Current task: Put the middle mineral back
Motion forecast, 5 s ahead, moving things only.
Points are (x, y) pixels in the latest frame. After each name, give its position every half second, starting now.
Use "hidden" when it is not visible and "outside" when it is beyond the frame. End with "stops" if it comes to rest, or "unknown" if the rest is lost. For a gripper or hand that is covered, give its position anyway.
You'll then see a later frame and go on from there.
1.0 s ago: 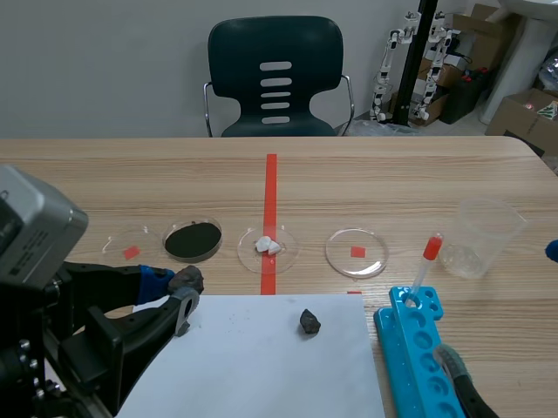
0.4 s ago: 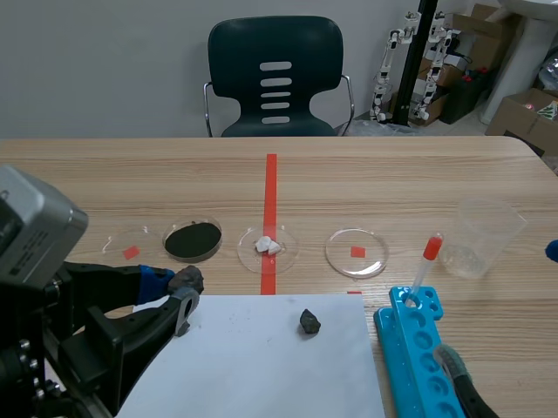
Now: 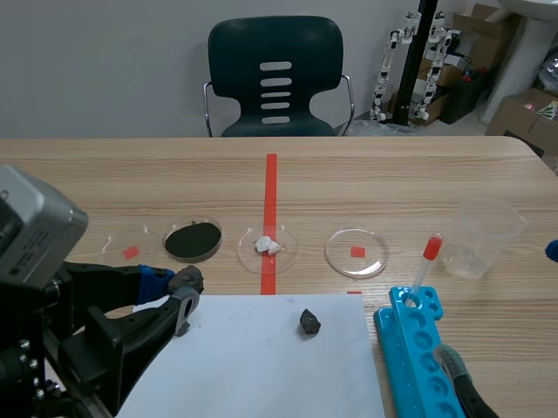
dark brown-grey mineral rock: (187, 281) (185, 290) hidden hidden hidden hidden hidden hidden hidden (238, 327) (238, 327)
robot's left gripper: (171, 291) (170, 298) (190, 283) (226, 287) (228, 289) (223, 292) (225, 305) (235, 323) (238, 324) (240, 323) (241, 319)

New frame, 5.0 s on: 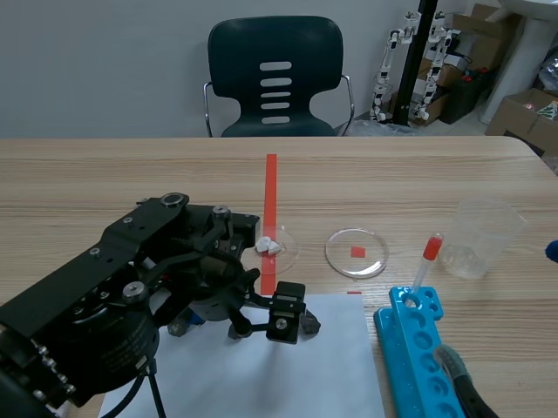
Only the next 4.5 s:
robot's left gripper: (241, 320) (236, 296) (201, 260) (194, 292) (153, 295) stops

